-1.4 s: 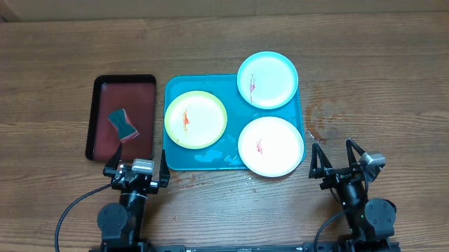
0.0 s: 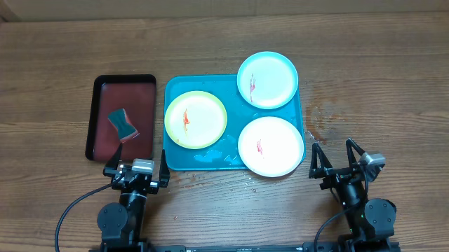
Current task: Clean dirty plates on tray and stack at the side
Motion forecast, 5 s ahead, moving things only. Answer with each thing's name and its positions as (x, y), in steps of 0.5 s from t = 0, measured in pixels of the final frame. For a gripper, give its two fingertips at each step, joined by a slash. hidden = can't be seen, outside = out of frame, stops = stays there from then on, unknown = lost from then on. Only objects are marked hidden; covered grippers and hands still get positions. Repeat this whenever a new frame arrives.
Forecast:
robot's left gripper: (123, 145)/(162, 150) (123, 145)/(162, 150) (123, 145)/(162, 150) (123, 145)/(162, 150) (123, 145)/(162, 150) (123, 145)/(162, 150) (123, 145)/(162, 150) (122, 145)/(161, 150) (127, 142)/(167, 150) (110, 130)/(155, 136) (147, 120)/(182, 129)

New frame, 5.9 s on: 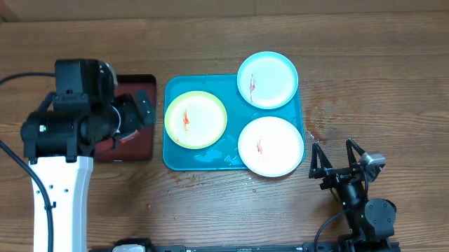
green and red sponge: (123, 125) (123, 125) (123, 125) (123, 125) (123, 125) (123, 125) (123, 125) (123, 125) (122, 114) (121, 100) (121, 85)
robot's left gripper: (109, 122)/(147, 106) (95, 120)/(132, 104) (105, 121)/(126, 112) (115, 117)/(130, 112) (113, 119)/(126, 114) (116, 125)/(129, 119) (118, 126)/(128, 121) (119, 127)/(126, 124) (123, 128)/(123, 128) (115, 112)/(116, 112) (120, 84)/(120, 84)

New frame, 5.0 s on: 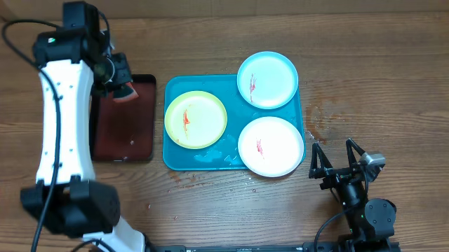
green and red sponge: (121, 85) (129, 84) (138, 83) (144, 83) (149, 84) (159, 86) (164, 86) (165, 84) (167, 82) (173, 93) (179, 108)
robot's left gripper: (120, 84)/(120, 84) (127, 87)/(127, 87) (137, 85)/(137, 85) (141, 85)/(141, 85) (144, 87)/(144, 87) (156, 88)/(156, 88) (164, 89)/(164, 89) (165, 86)/(165, 86) (165, 82)/(165, 82) (169, 88)/(170, 88) (179, 110)/(179, 110)
robot's right gripper: (316, 144)/(348, 141) (316, 144)/(348, 141) (316, 144)/(348, 141) (314, 144)/(346, 136) (314, 114)/(349, 103) (274, 74)/(299, 71) (239, 99)/(253, 98) (221, 119)/(233, 118) (221, 116)/(227, 115) (228, 122)/(228, 122) (229, 124)/(229, 124)

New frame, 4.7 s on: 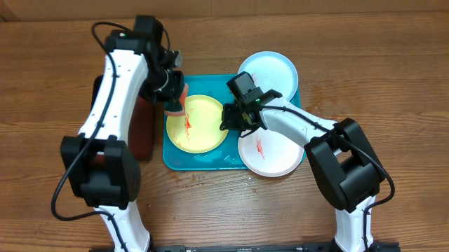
green and red sponge: (177, 100) (180, 114) (190, 127) (203, 135) (205, 130) (207, 125) (207, 124) (203, 131) (195, 131) (181, 123) (188, 121)
robot's left gripper: (176, 99)/(176, 99) (179, 115)/(179, 115) (193, 128)/(193, 128) (196, 136)/(196, 136) (183, 110)/(183, 110) (205, 133)/(206, 133) (197, 109)/(197, 109) (178, 133)/(178, 133) (209, 123)/(209, 123) (178, 110)/(178, 110) (184, 134)/(184, 134)

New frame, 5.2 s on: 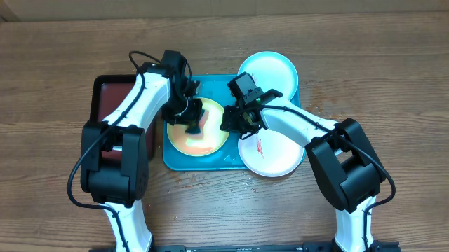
green and red sponge: (196, 122) (166, 79) (159, 69) (162, 78) (165, 85) stops
yellow plate: (199, 127) (199, 127) (215, 117) (221, 101) (220, 95) (229, 85) (229, 85) (226, 96) (221, 120) (257, 106) (316, 85)
robot's left gripper: (195, 123)/(195, 123) (166, 80)/(166, 80) (155, 66)/(155, 66) (161, 74)/(161, 74) (163, 83)/(163, 83) stops
robot's right gripper: (229, 127)/(230, 127) (230, 127)/(230, 127) (246, 113)/(246, 113) (255, 107)/(256, 107) (259, 103)/(259, 103) (261, 98)/(261, 98) (261, 97)/(261, 97) (256, 104)/(256, 104) (254, 116)/(254, 116) (283, 106)/(283, 106) (345, 103)/(345, 103)

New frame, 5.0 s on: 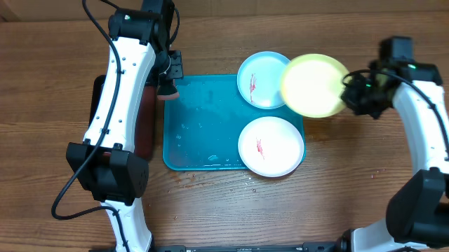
yellow plate: (316, 85) (329, 97) (343, 109) (349, 114) stops
white plate: (271, 146) (271, 146) (271, 146) (271, 146) (271, 146) (269, 148) (252, 146) (228, 132) (218, 126) (215, 128) (215, 129)
robot's right gripper: (345, 103)/(345, 103) (373, 128)/(373, 128) (364, 135)/(370, 144) (349, 118)/(358, 127) (300, 145)/(310, 147) (298, 152)/(301, 153) (285, 152)/(285, 152) (251, 141)/(251, 141) (247, 137)/(247, 137) (240, 131)/(247, 133) (245, 123)/(254, 125)

